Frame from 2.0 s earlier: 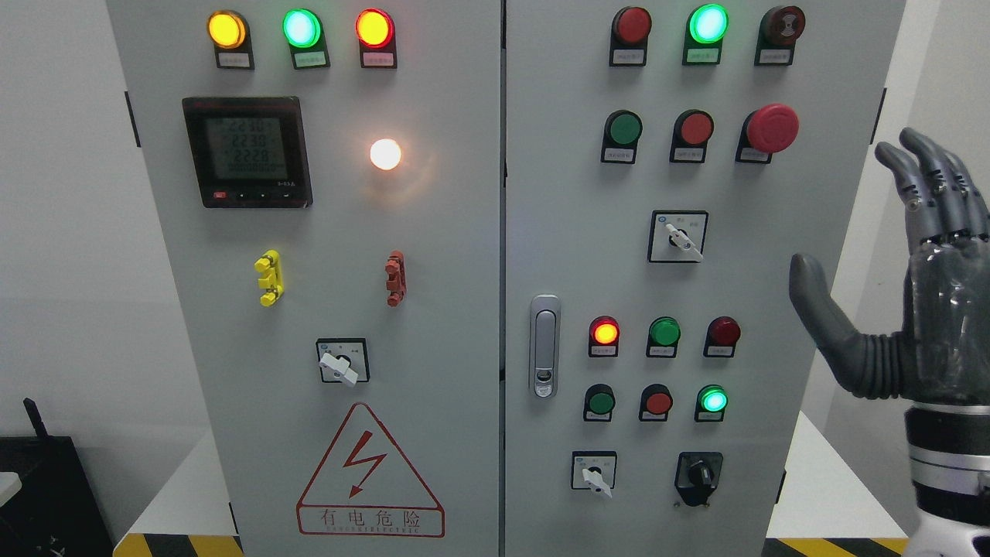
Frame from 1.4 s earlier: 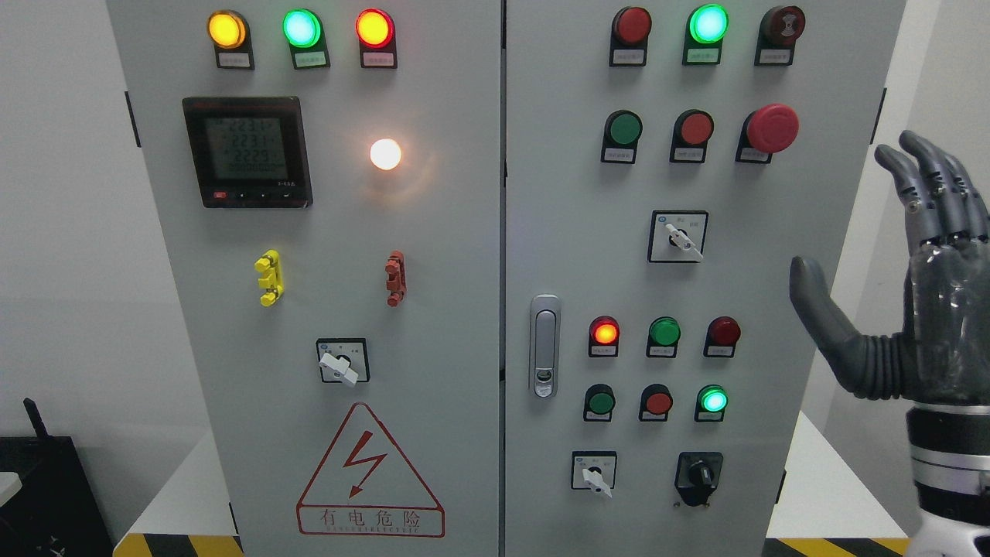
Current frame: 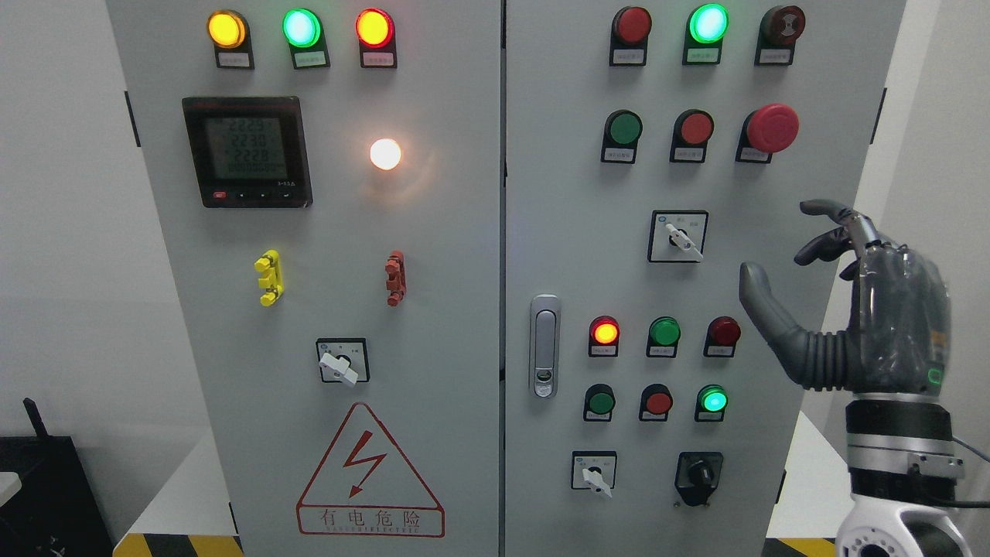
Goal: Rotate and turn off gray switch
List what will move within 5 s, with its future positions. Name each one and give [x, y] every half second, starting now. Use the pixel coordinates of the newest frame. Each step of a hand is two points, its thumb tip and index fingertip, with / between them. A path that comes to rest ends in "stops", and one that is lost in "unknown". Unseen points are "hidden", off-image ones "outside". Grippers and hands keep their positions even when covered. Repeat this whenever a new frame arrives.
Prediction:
gray robot hand: [749, 266]/[803, 206] [704, 272]/[750, 238] [687, 274]/[736, 246] [679, 262]/[731, 242] [670, 258]/[721, 243] [656, 256]/[706, 243] [648, 254]/[697, 244] [646, 252]/[694, 244] [645, 252]/[692, 243] [649, 247]/[694, 240] [657, 240]/[698, 238]

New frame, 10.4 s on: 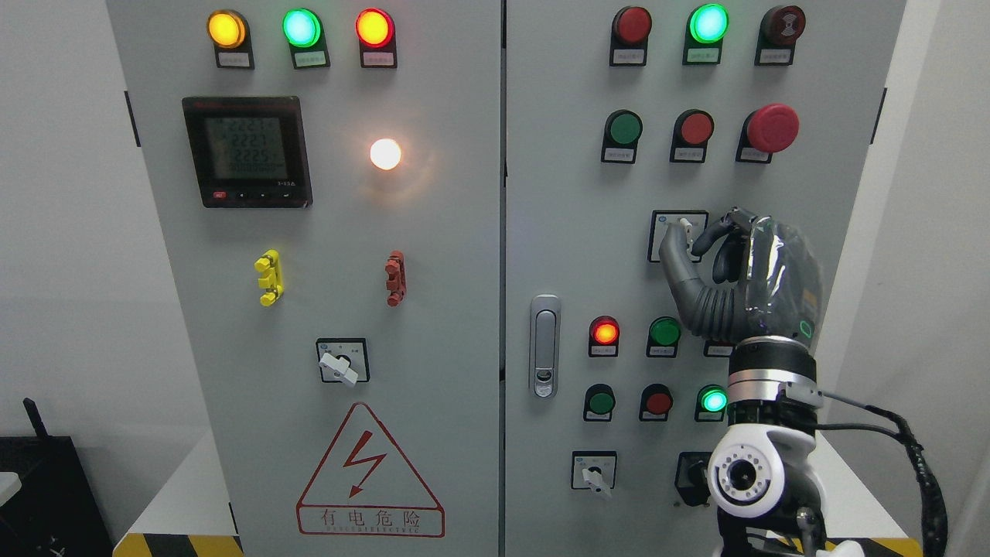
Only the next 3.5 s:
gray robot hand: [674, 227]/[695, 252] [673, 226]/[693, 253] [662, 231]/[692, 256] [663, 231]/[695, 255] [669, 229]/[700, 254] [673, 235]/[705, 251] [676, 273]/[714, 248] [678, 312]/[722, 244]

